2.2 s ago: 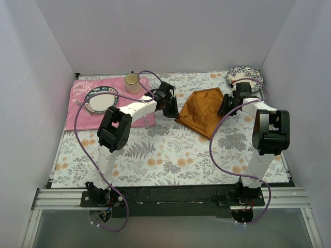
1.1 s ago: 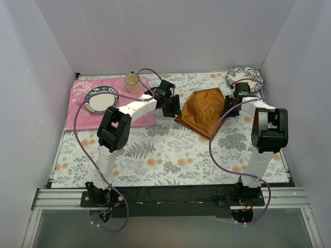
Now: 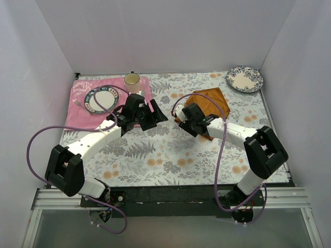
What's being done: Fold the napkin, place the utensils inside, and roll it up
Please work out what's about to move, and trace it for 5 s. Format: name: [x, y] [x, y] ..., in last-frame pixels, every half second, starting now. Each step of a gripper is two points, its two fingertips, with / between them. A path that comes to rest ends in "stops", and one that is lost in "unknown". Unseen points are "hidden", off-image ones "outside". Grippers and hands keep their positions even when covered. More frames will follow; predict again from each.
robot's left gripper: [156, 124]/[167, 118] [149, 121]/[159, 113] [149, 121]/[158, 113] [149, 121]/[158, 113] [159, 130]/[167, 122] [172, 131]/[180, 123] [180, 129]/[187, 120] [182, 123]/[187, 116] [183, 120]/[184, 119] [182, 120]/[183, 119] [181, 121]/[182, 120]
robot's right gripper: [194, 130]/[199, 122] [194, 132]/[198, 126] [196, 130]/[197, 129] [194, 129]/[194, 129] [193, 126]/[193, 126] [193, 127]/[193, 127] [193, 126]/[193, 126] [193, 125]/[193, 125] [193, 124]/[193, 124] [191, 134]/[198, 127] [188, 131]/[193, 124]

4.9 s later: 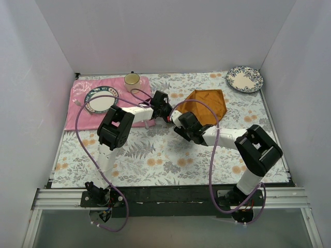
robot's left gripper: [181, 121]/[182, 120] [180, 121]/[181, 120] [179, 121]/[180, 120] [175, 120]/[180, 116] [167, 119]/[176, 113] [171, 122]/[182, 114] [174, 117]/[181, 112] [178, 108]/[179, 108] [180, 109]/[181, 109] [178, 112]/[179, 111] [177, 112]/[178, 111]
robot's right gripper: [188, 132]/[193, 125] [189, 127]/[191, 124] [188, 127]/[188, 127] [187, 125]/[187, 125] [187, 125]/[187, 125] [189, 124]/[189, 124] [190, 123]/[190, 123] [190, 121]/[190, 121] [191, 122]/[192, 121] [181, 121]/[189, 116] [180, 124]/[187, 117]

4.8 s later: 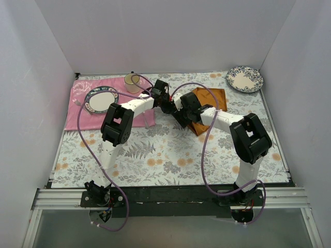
robot's left gripper: [177, 112]/[178, 111] [177, 112]/[178, 111] [174, 113]/[178, 110] [173, 114]/[178, 111] [181, 115]/[185, 113] [185, 115]/[186, 114] [187, 115]/[188, 114] stops
robot's right gripper: [181, 123]/[189, 115] [185, 120]/[186, 119] [186, 118]/[186, 118] [188, 114]/[188, 114] [188, 115]/[188, 115] [189, 116]/[189, 116] [188, 116]/[191, 115] [189, 109]/[195, 107] [193, 105]/[195, 105] [193, 110]/[195, 110] [191, 112]/[194, 111]

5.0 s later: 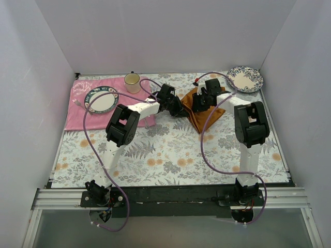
robot's left gripper: [188, 116]/[189, 115] [188, 116]/[189, 115] [188, 116]/[189, 115] [187, 114]/[188, 113] [184, 115]/[185, 114] [175, 115]/[182, 110] [179, 112]/[185, 107] [185, 109]/[186, 107] [190, 110]/[191, 109] stops
robot's right gripper: [191, 112]/[193, 111] [191, 112]/[201, 106] [187, 123]/[196, 116] [188, 119]/[192, 115] [190, 116]/[191, 115] [189, 116]/[189, 116] [187, 118]/[187, 118] [188, 118]/[188, 118] [188, 118]/[188, 118] [188, 115]/[191, 116] [191, 113]/[199, 110]

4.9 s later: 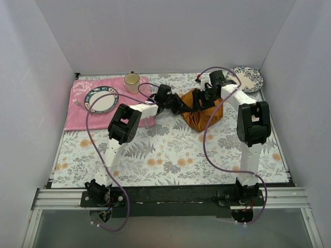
orange-brown cloth napkin: [202, 109] [202, 110] [201, 109] [200, 109] [198, 111] [196, 113] [196, 115] [196, 116] stops
robot's left gripper: [190, 111]/[190, 110] [189, 111]/[190, 110] [189, 111]/[190, 110] [189, 111]/[190, 110] [188, 107]/[189, 106] [177, 102]/[182, 97] [171, 126]/[178, 119] [177, 121]/[183, 114] [180, 118]/[182, 116] [180, 117]/[182, 115] [177, 120]/[179, 118]
robot's right gripper: [192, 112]/[200, 110] [190, 122]/[200, 116] [184, 120]/[191, 113] [187, 120]/[193, 115] [189, 117]/[190, 117] [186, 120]/[186, 120] [184, 124]/[184, 124] [184, 124]/[184, 124] [184, 124]/[184, 124] [185, 121]/[188, 122] [180, 126]/[188, 120]

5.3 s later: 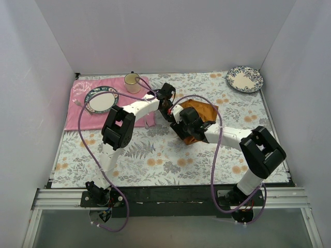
orange-brown cloth napkin: [196, 119] [194, 120] [194, 119] [192, 117] [190, 116] [188, 114] [190, 118] [190, 120] [190, 121] [190, 123] [191, 125]
robot's left gripper: [176, 122]/[178, 120] [176, 123]/[178, 122] [176, 123]/[179, 121] [174, 124]/[181, 119] [163, 127]/[173, 121] [165, 130]/[175, 122] [171, 123]/[178, 114] [170, 123]/[179, 115] [173, 123]/[179, 117] [176, 121]/[177, 120] [176, 120]/[178, 119]
robot's right gripper: [179, 132]/[187, 124] [177, 132]/[183, 125] [181, 127]/[181, 127] [180, 126]/[180, 126] [178, 126]/[178, 126] [178, 125]/[178, 125] [178, 128]/[178, 128] [178, 129]/[179, 129] [178, 126]/[178, 126] [179, 126]/[180, 128] [177, 127]/[185, 123]

